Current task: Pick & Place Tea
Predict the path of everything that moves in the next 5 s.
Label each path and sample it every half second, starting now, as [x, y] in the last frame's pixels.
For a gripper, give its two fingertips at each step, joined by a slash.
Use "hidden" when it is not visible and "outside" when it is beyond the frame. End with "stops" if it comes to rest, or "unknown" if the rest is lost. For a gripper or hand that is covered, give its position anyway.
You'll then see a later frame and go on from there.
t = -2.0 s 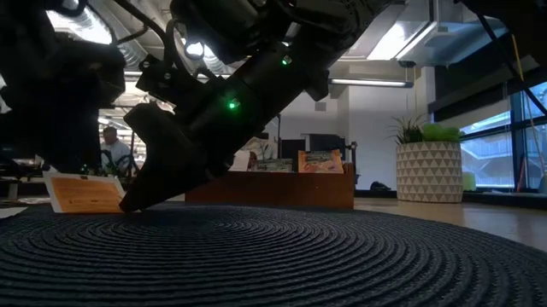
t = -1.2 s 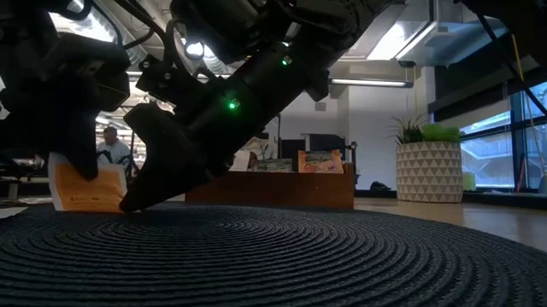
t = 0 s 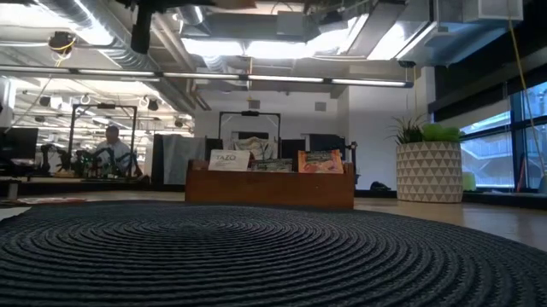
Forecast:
white and orange Tazo tea packet: [232, 2] [232, 3] [231, 5] [229, 8] [231, 11] [250, 14] hidden hidden hidden hidden hidden
robot's left gripper: [217, 3]/[217, 2] [219, 7]/[220, 5] [219, 6]/[219, 5] [218, 7]/[219, 5] [216, 10]/[217, 8] [209, 9]/[209, 8] outside outside outside outside outside
robot's right gripper: outside outside outside [230, 5]/[231, 4] [235, 6]/[235, 6] outside outside outside outside outside outside

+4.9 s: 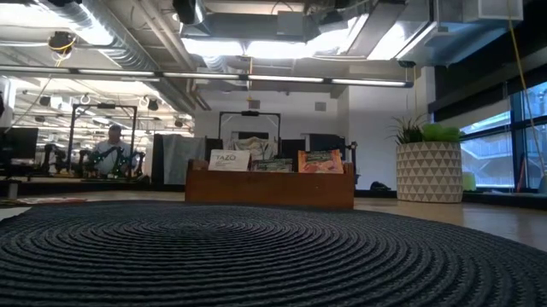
white and orange Tazo tea packet: hidden [223, 55] [228, 137] [224, 162] [226, 173] stops
white and orange Tazo tea packet: [5, 213] [5, 213] [5, 213] [5, 213] [5, 213] [5, 213] [5, 213] [5, 213] [6, 211] [14, 211] [22, 209]
robot's left gripper: outside [212, 38]/[212, 38] [222, 118]/[222, 118] [220, 144]/[220, 144] [233, 123]/[235, 120] [198, 6]/outside [51, 67]/[41, 49] outside outside outside outside
robot's right gripper: outside outside outside outside outside outside outside [117, 47]/[129, 81] [28, 119]/[54, 153] [9, 119]/[61, 182] [26, 153]/[83, 209]

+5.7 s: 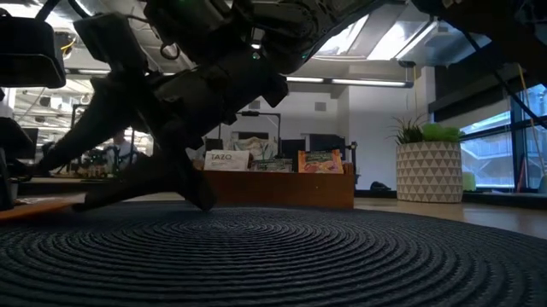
white and orange Tazo tea packet: [32, 207] [35, 198] [110, 138] [186, 77] [229, 38] [250, 13] [239, 9] [233, 7] [231, 7] [230, 6] [226, 47]
robot's left gripper: [4, 210]/outside [3, 209]/outside [84, 66]/[79, 49] [144, 6]/outside outside [197, 18]/outside [203, 8]/outside outside [218, 6]/outside [220, 2]/outside [224, 17]/[224, 16]
robot's right gripper: [41, 166]/[77, 202] [68, 186]/[70, 187] [114, 98]/[114, 98] [264, 64]/[264, 65] [271, 9]/[271, 10] [277, 11]/[277, 12] [259, 16]/[259, 17] [259, 12]/[259, 13] [255, 8]/[255, 10] [256, 8]/[256, 9] [298, 26]/[298, 44]

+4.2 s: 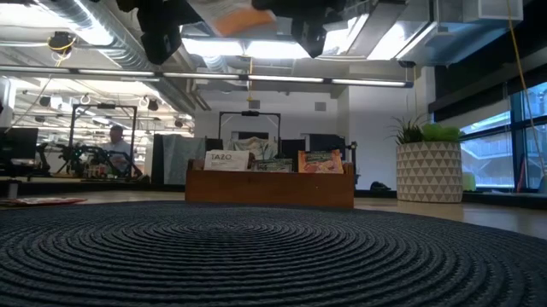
white and orange Tazo tea packet: [230, 7] [230, 6] [223, 75] [224, 115] [224, 155] [225, 169] [225, 174] stops
robot's left gripper: [219, 12]/outside outside [219, 60]/[219, 60] [222, 121]/[222, 121] [225, 142]/[225, 142] [227, 140]/[226, 140] [213, 94]/[211, 90] [43, 38]/[36, 17] outside outside outside
robot's right gripper: [255, 7]/[255, 9] [256, 6]/[256, 8] [308, 40]/[312, 58] [305, 43]/[310, 62] [306, 43]/[311, 62] [305, 44]/[310, 62] [300, 39]/[306, 58] outside/[247, 19] outside/[156, 13] outside outside

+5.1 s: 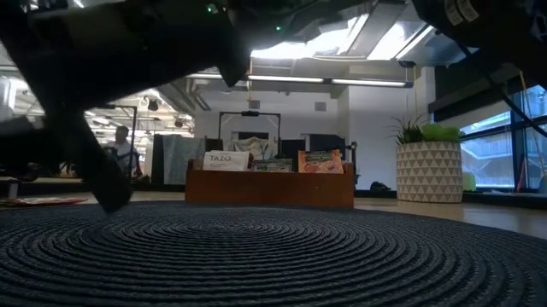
white and orange Tazo tea packet: hidden hidden hidden hidden hidden hidden hidden hidden hidden [214, 90] [217, 108]
robot's left gripper: outside outside outside outside outside outside outside outside outside [120, 3]/outside [143, 27]/[147, 18]
robot's right gripper: outside outside outside outside outside outside outside outside [200, 30]/[200, 30] [231, 70]/[231, 70] [219, 90]/[219, 90]

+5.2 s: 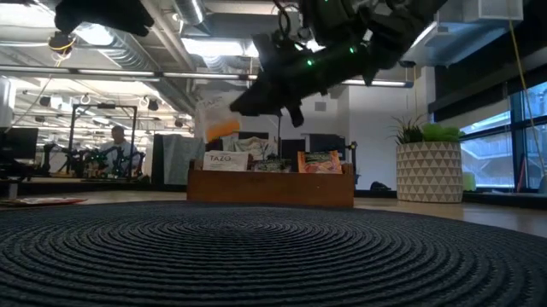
white and orange Tazo tea packet: [219, 117] [225, 128] [221, 145] [224, 158] [225, 161] [226, 163] [227, 165] [227, 164] [226, 162] [225, 156] [223, 149]
robot's left gripper: [149, 33]/[154, 25] [156, 42]/[162, 35] [158, 46]/[163, 39] [157, 46]/[163, 40] [156, 47]/[162, 40] [155, 49]/[161, 42] [155, 49]/[160, 42] [152, 51]/[158, 44] stops
robot's right gripper: [232, 108]/[232, 108] [236, 121]/[236, 121] [233, 135]/[233, 135] [232, 142]/[233, 143] [229, 141]/[234, 146] [230, 144]/[234, 150] [231, 145]/[235, 149] [227, 150]/[231, 155] [221, 138]/[226, 144] [226, 143]/[226, 143] [220, 124]/[221, 125]

